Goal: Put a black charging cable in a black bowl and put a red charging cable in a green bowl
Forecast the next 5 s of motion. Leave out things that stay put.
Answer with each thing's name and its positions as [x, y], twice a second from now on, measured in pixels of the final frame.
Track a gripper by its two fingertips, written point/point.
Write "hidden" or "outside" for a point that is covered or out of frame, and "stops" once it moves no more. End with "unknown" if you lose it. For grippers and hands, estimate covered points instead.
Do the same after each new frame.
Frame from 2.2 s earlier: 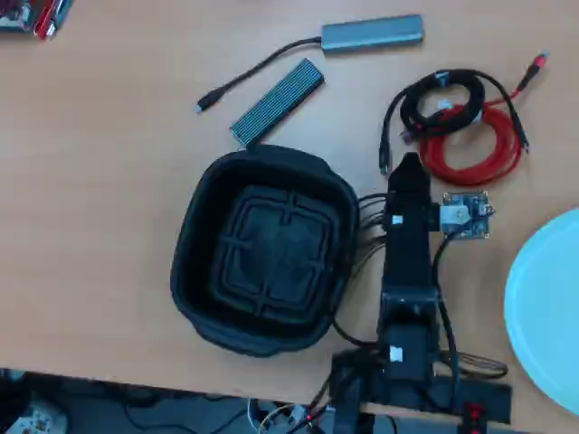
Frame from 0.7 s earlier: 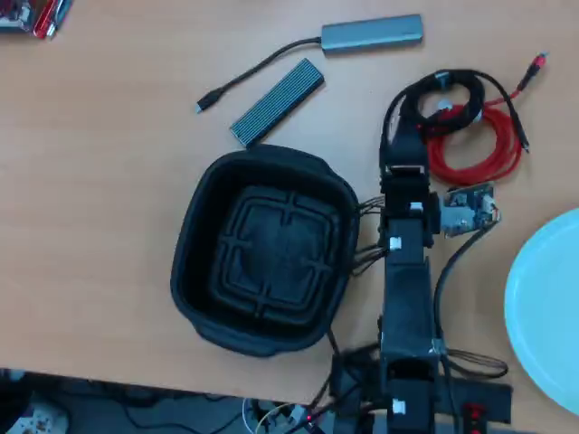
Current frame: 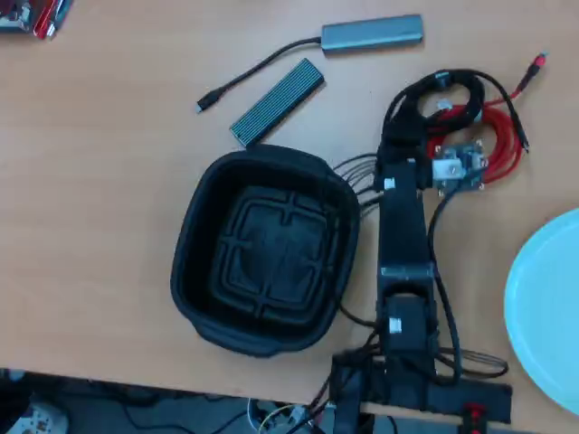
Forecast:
black coiled charging cable: [447, 107] [447, 107] [447, 107] [447, 107] [447, 107] [439, 106] [424, 107] [399, 116] [387, 125] [378, 148] [316, 204]
black robot gripper: [409, 98]/[407, 132] [413, 94]/[409, 137] [415, 98]/[410, 141] [415, 104]/[411, 139] [414, 111]/[411, 137] [413, 115]/[411, 133] [407, 115]/[406, 127] [389, 112]/[390, 123] [384, 118]/[384, 128] [381, 141]/[382, 151] [320, 201]/[325, 209]

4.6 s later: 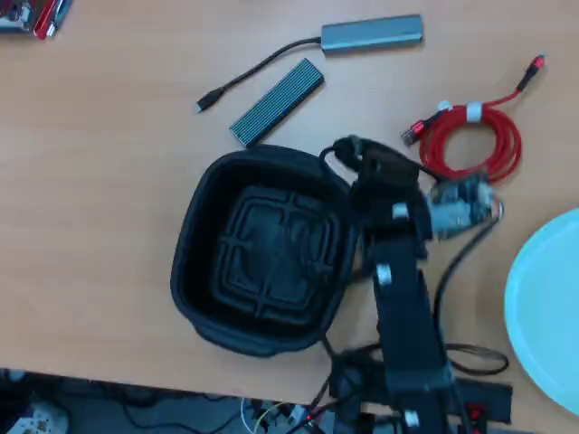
black coiled charging cable: [376, 165] [300, 213] [259, 237] [269, 245] [280, 253] [278, 252] [273, 249] stops
black square bowl: [265, 250] [265, 250] [265, 250] [269, 248] [273, 246] stops
black robot gripper: [381, 157]/[382, 166] [305, 212]/[311, 220] [263, 238]/[272, 243] [269, 244]/[284, 253] [276, 249]/[296, 263] [293, 222]/[312, 243] [313, 186]/[328, 216] [396, 144]/[394, 178] [454, 127]/[445, 161] [470, 140]/[458, 175] [458, 137]/[448, 178]

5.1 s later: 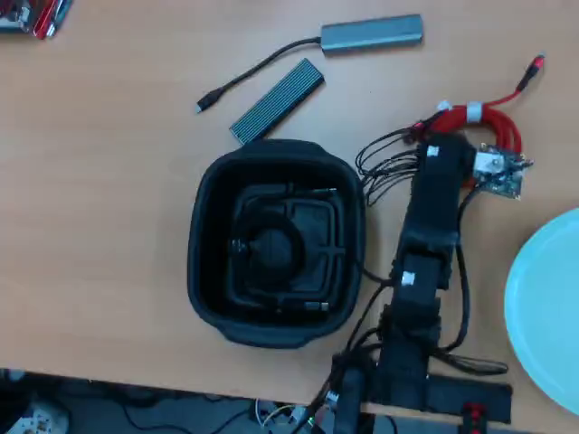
red coiled charging cable: [471, 141] [471, 141] [468, 145] [460, 151] [499, 177] [539, 203] [553, 255] [560, 303] [566, 307] [566, 302] [564, 299]
black robot gripper: [455, 136]/[445, 178] [451, 138]/[442, 180] [450, 148]/[444, 171] [456, 156]/[453, 165] [487, 185]/[483, 193] [518, 214]/[512, 221] [537, 261]/[529, 266] [552, 304]/[542, 307] [564, 310]/[550, 312] [575, 313]/[555, 316] [573, 257]/[551, 268]

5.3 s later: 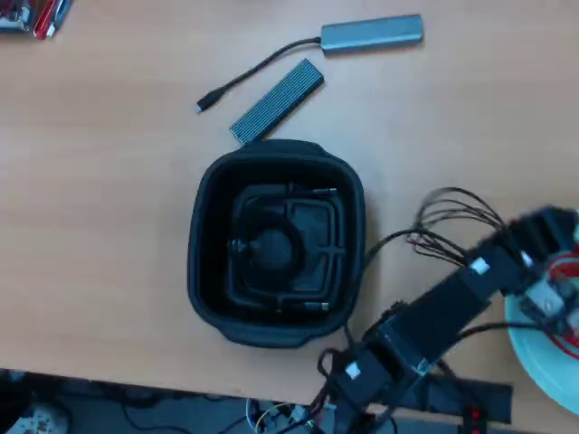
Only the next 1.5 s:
black robot gripper: [570, 215]/[549, 232] [523, 208]/[509, 221] [476, 200]/[469, 209] [430, 193]/[429, 197]

